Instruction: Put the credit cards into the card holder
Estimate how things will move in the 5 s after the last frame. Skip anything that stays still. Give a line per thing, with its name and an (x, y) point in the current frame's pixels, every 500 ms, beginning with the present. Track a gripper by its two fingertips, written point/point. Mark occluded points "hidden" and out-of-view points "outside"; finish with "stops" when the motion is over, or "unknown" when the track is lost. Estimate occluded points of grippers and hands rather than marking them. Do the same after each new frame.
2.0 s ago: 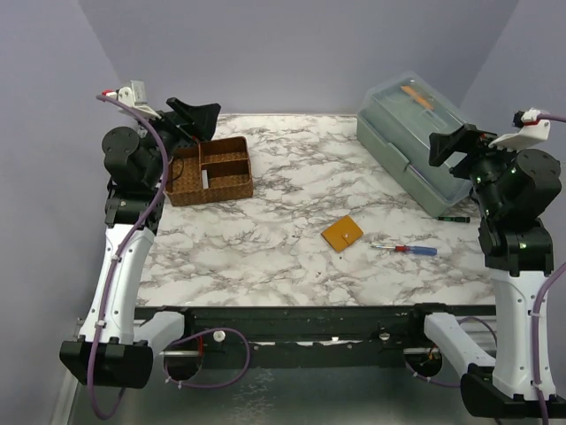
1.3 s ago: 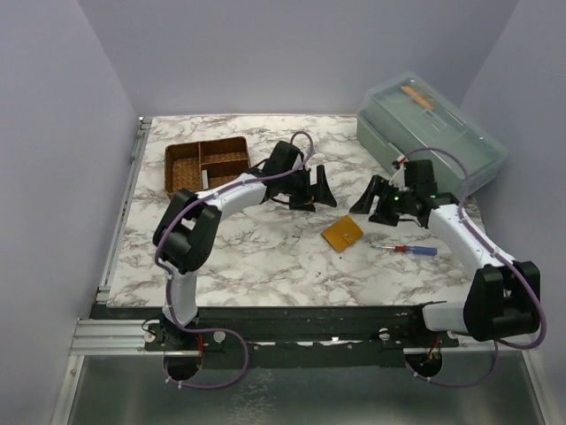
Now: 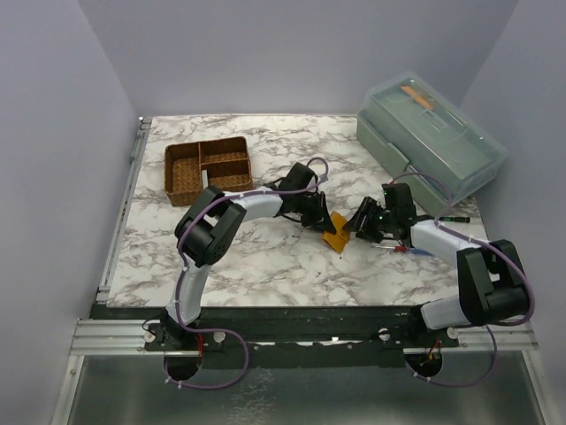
orange card holder: (337, 232) (337, 230) (338, 228) (337, 226) (336, 224) (334, 223) (331, 231) (330, 228) (329, 226) (324, 223) (315, 221)
robot's left gripper: (334, 232)/(334, 232) (334, 230)/(335, 230) (335, 228)/(335, 228) (334, 222)/(334, 222) (333, 224)/(334, 224) (331, 221)/(332, 221) (312, 228)/(334, 227) (316, 233)/(337, 235) (312, 223)/(330, 224) (305, 231)/(309, 231) (309, 228)/(310, 228)
robot's right gripper: (344, 227)/(355, 234) (341, 232)/(348, 235) (352, 233)/(356, 235) (345, 224)/(356, 229) (345, 225)/(353, 228) (350, 231)/(350, 231) (346, 226)/(346, 226) (347, 224)/(347, 224) (350, 227)/(350, 227) (360, 221)/(368, 224) (339, 197)/(356, 200)

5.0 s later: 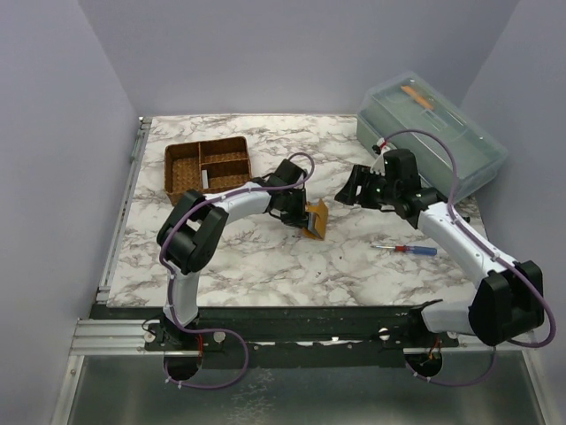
orange card holder: (315, 220) (336, 224) (335, 224) (333, 225) (333, 226) (329, 228) (327, 230) (323, 229) (316, 230) stops
robot's left gripper: (309, 228)/(310, 227) (324, 225)/(325, 225) (321, 227)/(321, 227) (318, 229)/(318, 229) (318, 229)/(319, 229) (306, 232)/(314, 232) (288, 225)/(308, 222) (285, 214)/(298, 212) (301, 208)/(307, 206) (306, 225)/(306, 225) (303, 226)/(303, 226)
robot's right gripper: (337, 197)/(353, 200) (331, 213)/(351, 218) (337, 215)/(357, 219) (333, 212)/(351, 216) (326, 211)/(336, 214) (317, 219)/(325, 223) (314, 218)/(319, 222) (307, 221)/(313, 226) (305, 224)/(310, 229) (312, 229)/(314, 231) (325, 223)/(335, 227)

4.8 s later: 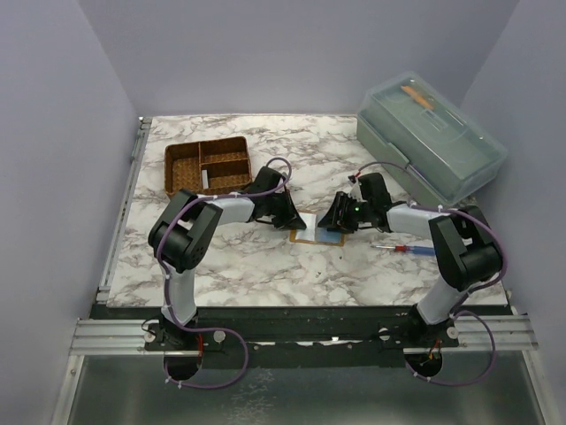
robot's left gripper: (304, 226)/(304, 226) (303, 226)/(303, 226) (303, 226)/(303, 226) (303, 227)/(303, 227) (303, 227)/(303, 227) (304, 228)/(304, 228) (308, 229)/(309, 229) (307, 228)/(308, 227) (305, 227)/(306, 227) (299, 229)/(307, 226) (301, 212)/(314, 206)
robot's right gripper: (320, 225)/(329, 228) (343, 222)/(353, 227) (367, 227)/(378, 232) (327, 220)/(334, 221) (348, 230)/(355, 232) (356, 228)/(363, 230) (339, 203)/(354, 205) (319, 220)/(323, 221) (337, 234)/(339, 236) (336, 222)/(339, 224) (326, 218)/(331, 220)

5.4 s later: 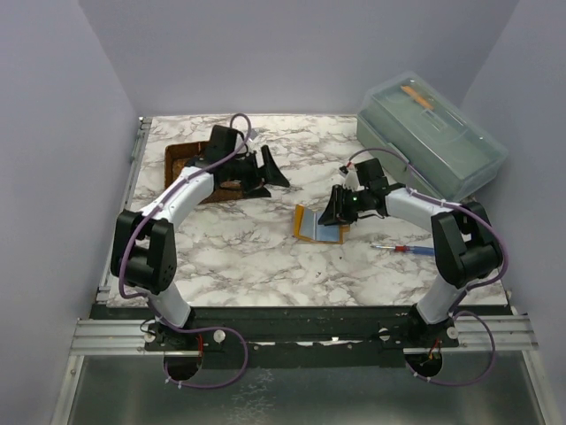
robot's left gripper: (272, 194)/(290, 184) (203, 166)/(229, 154) (191, 173)/(216, 169) (192, 183)/(214, 182) (194, 182)/(208, 181) (196, 177)/(210, 177) (210, 168)/(222, 169) (207, 175)/(218, 176) (204, 177)/(214, 179) (203, 176)/(210, 178) (203, 176)/(206, 177)

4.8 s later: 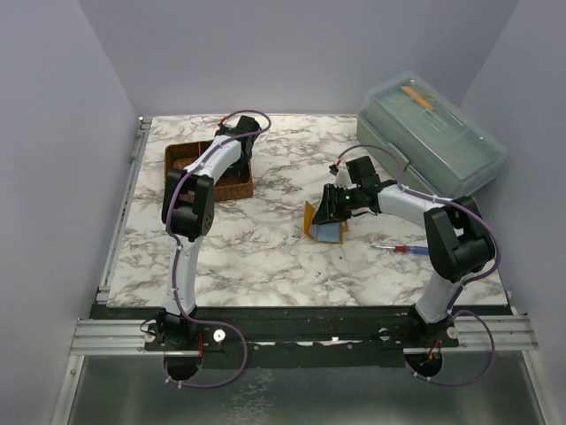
robot's left gripper: (202, 176)/(207, 177) (203, 176)/(206, 177) (205, 176)/(205, 176) (211, 176)/(211, 176) (206, 175)/(206, 175) (204, 170)/(204, 170) (208, 166)/(208, 166) (216, 145)/(216, 145) (213, 159)/(231, 160) (206, 177)/(220, 180) (202, 179)/(212, 181)

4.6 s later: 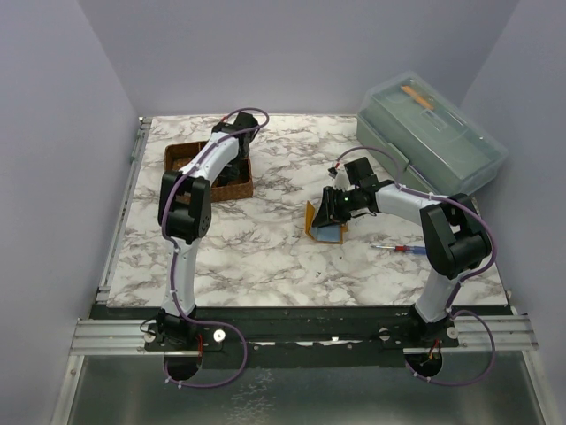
robot's left gripper: (203, 178)/(218, 181) (201, 179)/(211, 181) (200, 178)/(205, 179) (200, 177)/(202, 178) (202, 178)/(202, 178) (203, 178)/(203, 178) (199, 174)/(199, 174) (198, 171)/(198, 171) (199, 170)/(199, 170) (198, 163)/(198, 163) (199, 155)/(199, 155)

